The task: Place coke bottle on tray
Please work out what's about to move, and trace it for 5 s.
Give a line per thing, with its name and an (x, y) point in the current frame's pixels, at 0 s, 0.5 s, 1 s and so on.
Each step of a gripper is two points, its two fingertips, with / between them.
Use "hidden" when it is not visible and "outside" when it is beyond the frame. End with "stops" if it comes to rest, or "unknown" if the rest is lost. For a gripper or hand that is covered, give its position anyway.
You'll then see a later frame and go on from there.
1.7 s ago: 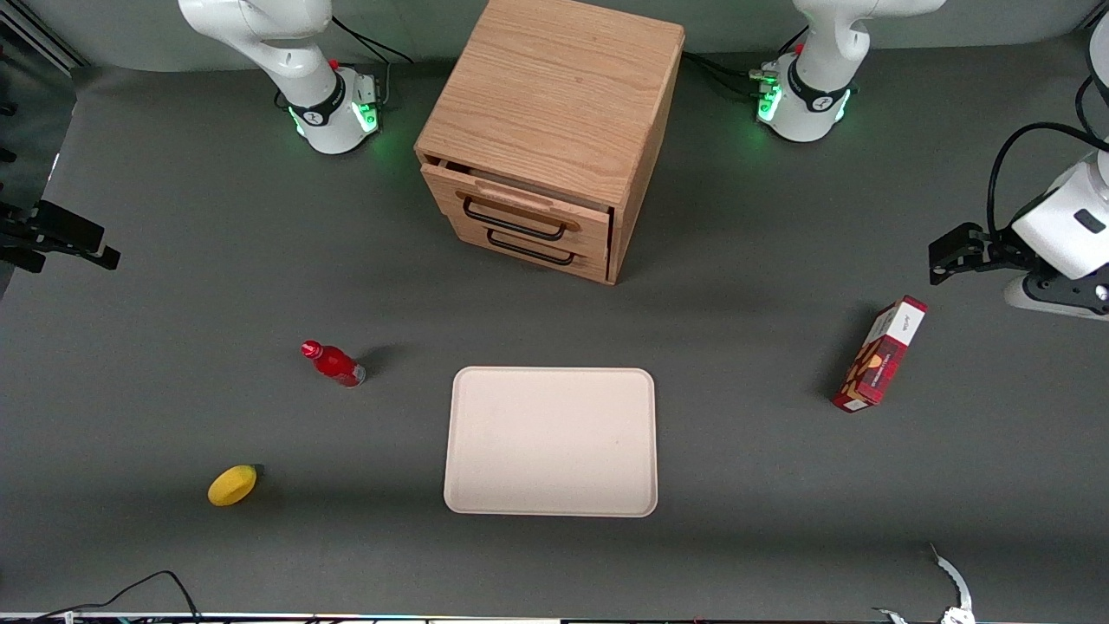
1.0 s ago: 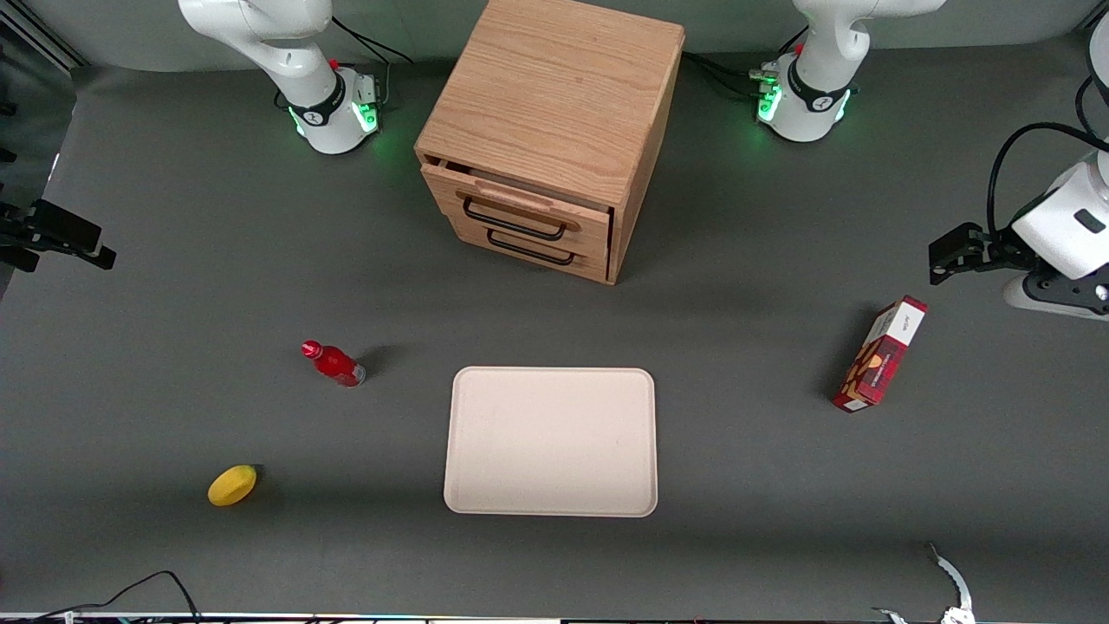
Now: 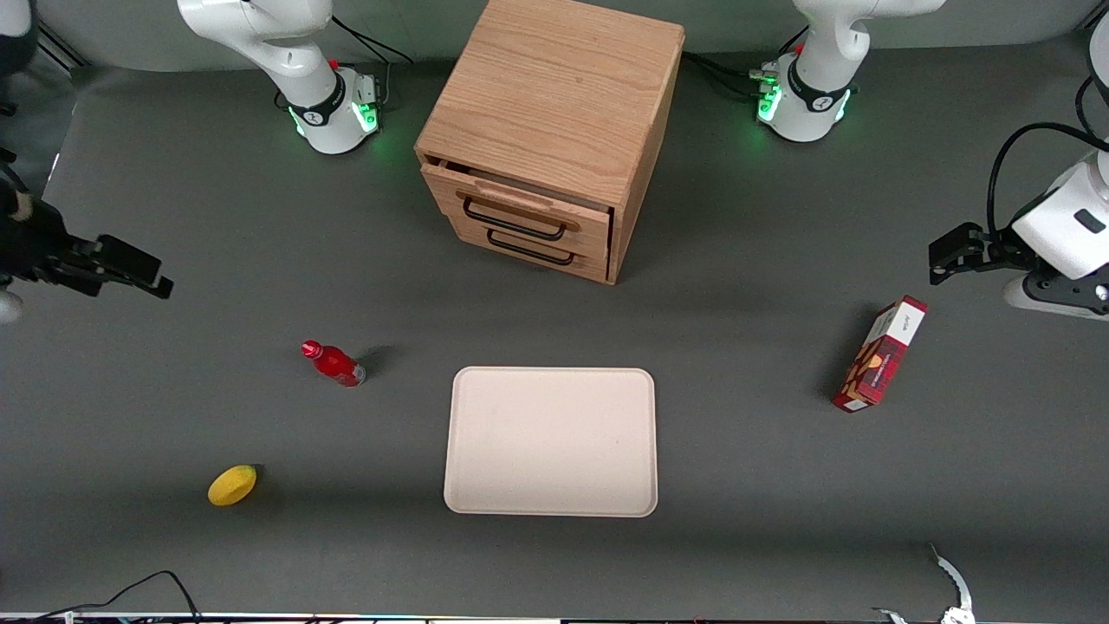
gripper: (104, 290)/(170, 292) (156, 339)/(215, 342) (223, 344)/(281, 345) (254, 339)/(310, 338) (270, 341)/(323, 338) (275, 339)/(327, 336) (283, 343)/(332, 340) (284, 354)/(333, 350) (285, 363)/(331, 359) (297, 363)/(335, 360) (300, 362)/(336, 360)

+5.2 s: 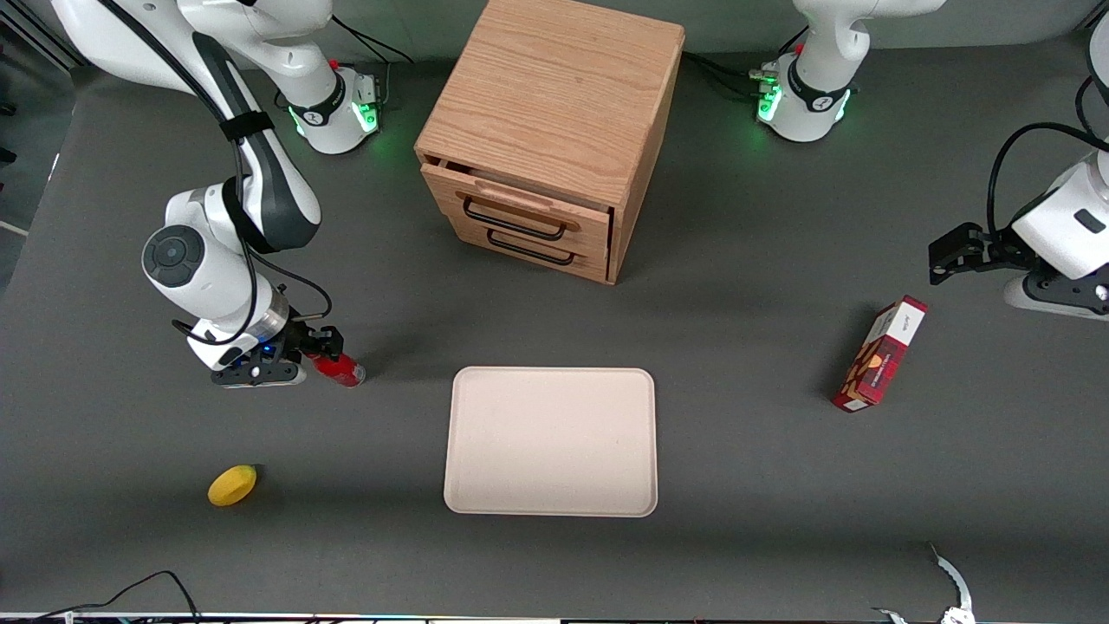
red coke bottle: (334, 364) (334, 364) (329, 361) (303, 346) (277, 331) (294, 322) (322, 318) (403, 362) (434, 408) (454, 446) (459, 460)
gripper: (300, 360)/(336, 358) (309, 360)/(329, 359) (311, 360)/(328, 359) (297, 354)/(315, 353) (244, 325)/(264, 324) (207, 298)/(230, 297) (289, 307)/(311, 304) (379, 354)/(400, 351) (408, 416)/(428, 414) (434, 442)/(453, 439) (436, 459)/(455, 457)

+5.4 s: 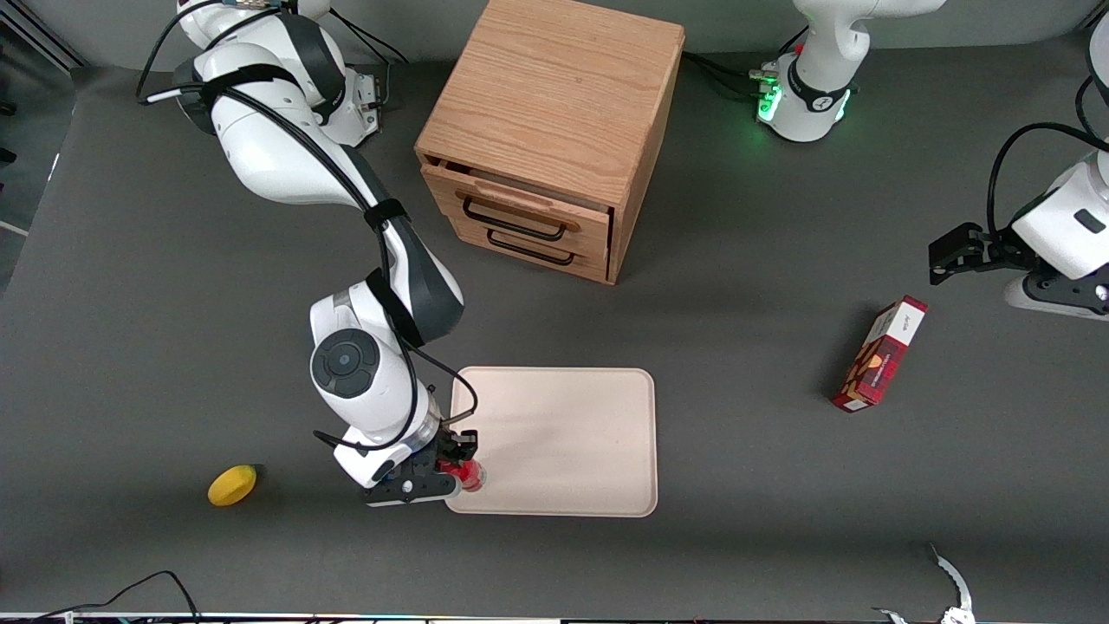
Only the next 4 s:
gripper: (441, 465)/(459, 463) (444, 465)/(462, 463) (434, 465)/(476, 461) (432, 462)/(486, 458) (410, 457)/(466, 455) (314, 399)/(374, 399) (206, 318)/(267, 320) (122, 274)/(185, 277) (34, 232)/(104, 236)

